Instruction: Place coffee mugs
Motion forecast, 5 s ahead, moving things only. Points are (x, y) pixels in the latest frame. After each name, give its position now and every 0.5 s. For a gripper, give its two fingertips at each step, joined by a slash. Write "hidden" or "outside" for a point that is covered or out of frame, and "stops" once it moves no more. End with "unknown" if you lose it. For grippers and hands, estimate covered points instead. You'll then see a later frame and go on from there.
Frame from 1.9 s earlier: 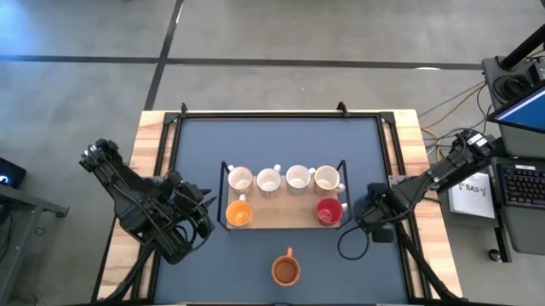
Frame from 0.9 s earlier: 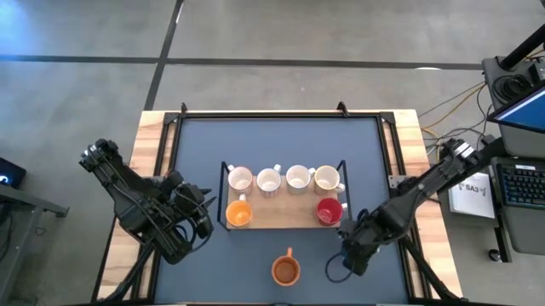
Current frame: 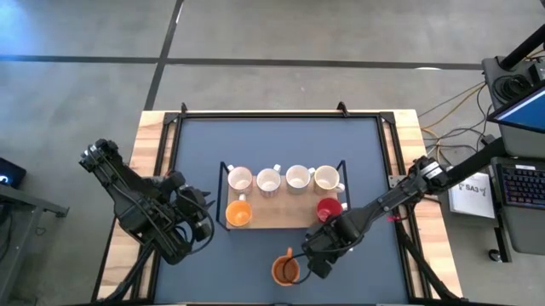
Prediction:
blue mug with white handle: (319, 232) (318, 235) (321, 247) (321, 248) (310, 242) (298, 236) (296, 229) (299, 222) (299, 216) (297, 214) (296, 211)
robot's right gripper: (328, 257)/(328, 257) (325, 258)/(326, 255) (329, 267)/(329, 260) (330, 263)/(328, 257) (326, 261)/(326, 260) (303, 252)/(303, 252) (296, 229)/(296, 229) (295, 227)/(295, 227) (296, 222)/(296, 222) stops

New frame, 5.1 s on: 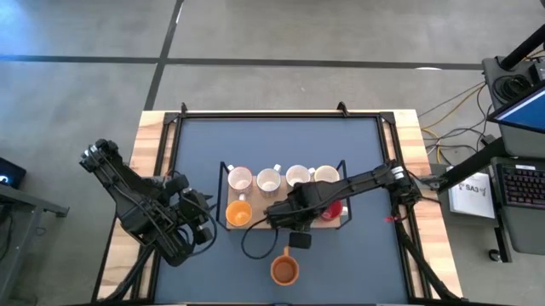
terracotta mug: (285, 269) (285, 269) (285, 269) (285, 269) (285, 269) (285, 269) (285, 269) (282, 269) (277, 268) (271, 268) (269, 265)
robot's left gripper: (213, 198)/(216, 204) (219, 208)/(221, 213) (248, 241)/(250, 247) (268, 249)/(270, 255) (279, 250)/(281, 256) (277, 255)/(279, 261) (276, 256)/(278, 261) (276, 257)/(278, 263) (276, 262)/(277, 265) (274, 257)/(274, 257) (274, 254)/(274, 255)
robot's right gripper: (298, 222)/(299, 217) (298, 245)/(297, 241) (317, 258)/(316, 250) (332, 237)/(332, 229) (341, 234)/(342, 226) (341, 237)/(341, 230) stops

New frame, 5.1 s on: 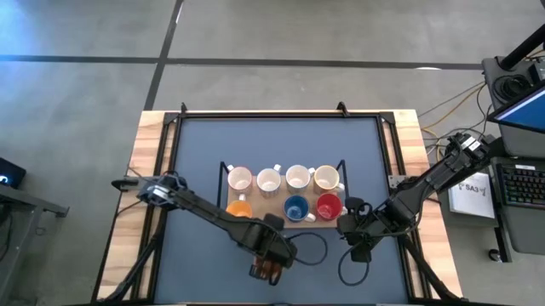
terracotta mug: (268, 264) (273, 264) (271, 261) (272, 259) (273, 258) (274, 260) (274, 264) (273, 259) (272, 253) (270, 256) (270, 250)
robot's left gripper: (274, 252)/(273, 252) (280, 248)/(279, 254) (267, 245)/(269, 251) (254, 253)/(258, 258) (255, 255)/(260, 258) (260, 260)/(261, 261) (270, 250)/(270, 250) (272, 238)/(272, 241) (264, 239)/(267, 245) (265, 241)/(266, 245) (272, 241)/(272, 241)

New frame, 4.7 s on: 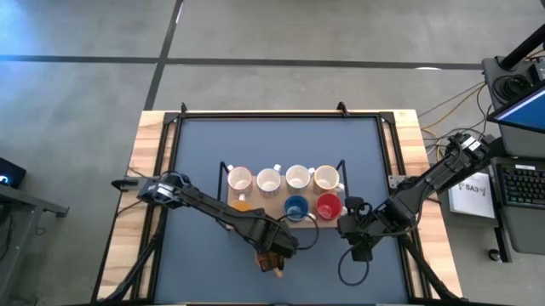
terracotta mug: (270, 257) (270, 245) (270, 235) (270, 230) (271, 222) (270, 216) (269, 212) stops
robot's left gripper: (266, 243)/(266, 243) (270, 232)/(270, 232) (271, 218)/(271, 218) (274, 217)/(274, 217) (271, 207)/(271, 208) (271, 197)/(271, 199) (270, 194)/(270, 198) (252, 183)/(252, 187) (218, 182)/(219, 186) (215, 184)/(215, 187) (208, 181)/(207, 183)
robot's right gripper: (341, 237)/(340, 231) (341, 237)/(340, 231) (341, 237)/(340, 231) (341, 237)/(340, 231) (341, 237)/(340, 231) (341, 237)/(340, 231) (341, 237)/(340, 231) (335, 230)/(334, 223) (330, 227)/(328, 220) stops

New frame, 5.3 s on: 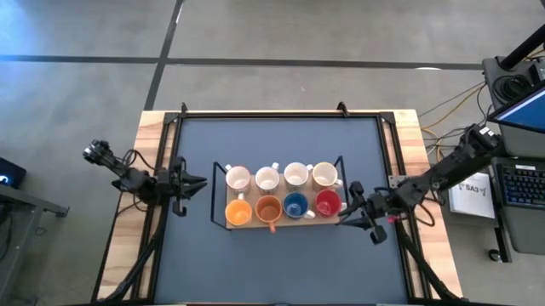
robot's right gripper: (337, 226)/(334, 219) (342, 224)/(339, 218) (342, 224)/(339, 218) (349, 218)/(346, 212) (370, 202)/(365, 196) (394, 183)/(389, 177) (386, 188)/(381, 183) stops

